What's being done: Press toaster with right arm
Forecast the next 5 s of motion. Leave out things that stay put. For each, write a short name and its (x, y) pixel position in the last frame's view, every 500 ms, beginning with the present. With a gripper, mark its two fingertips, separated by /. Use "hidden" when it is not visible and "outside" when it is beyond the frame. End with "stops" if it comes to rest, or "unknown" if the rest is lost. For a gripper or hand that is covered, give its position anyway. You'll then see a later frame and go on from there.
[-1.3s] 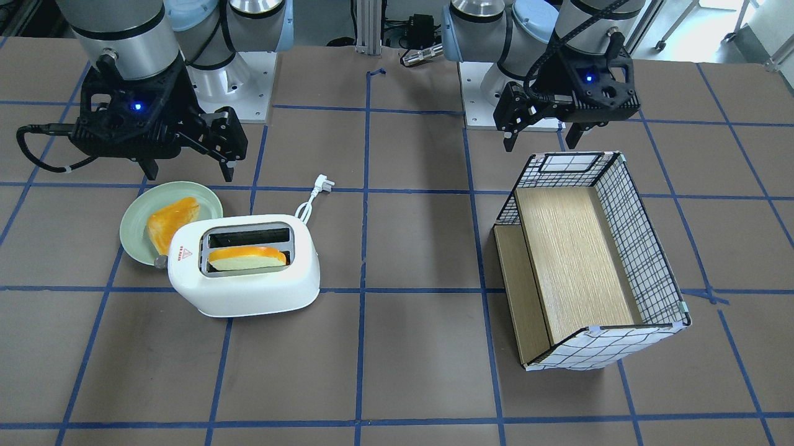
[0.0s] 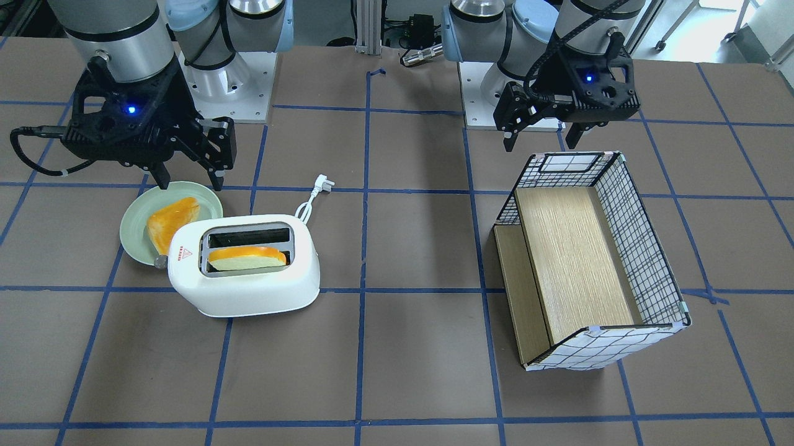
robot's right gripper: (222, 183)/(161, 181) (169, 190)/(166, 190) (127, 211)/(127, 211) (137, 253)/(137, 253) (154, 265)/(153, 265) (159, 267)/(158, 267) (163, 268)/(163, 268) (166, 270)/(166, 270) stops

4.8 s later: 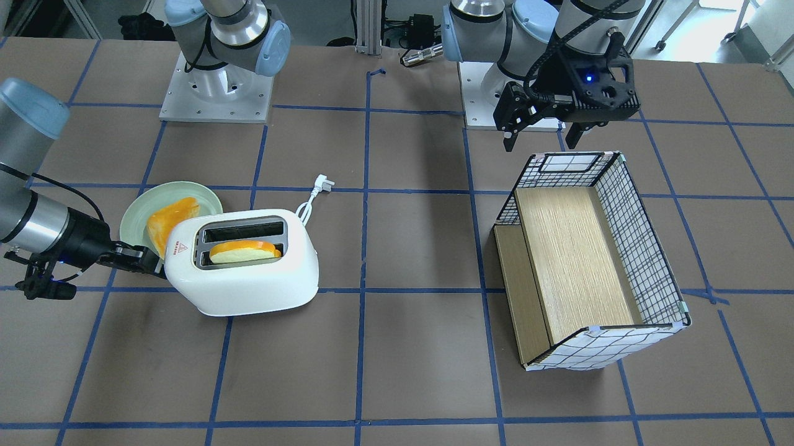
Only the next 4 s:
robot's right gripper: (170, 274)/(170, 274) (170, 274)/(170, 274) (157, 270)/(157, 270) (130, 256)/(130, 256) (94, 225)/(94, 225) (128, 190)/(127, 189) (195, 175)/(194, 175) (205, 176)/(205, 176) (223, 178)/(184, 176)

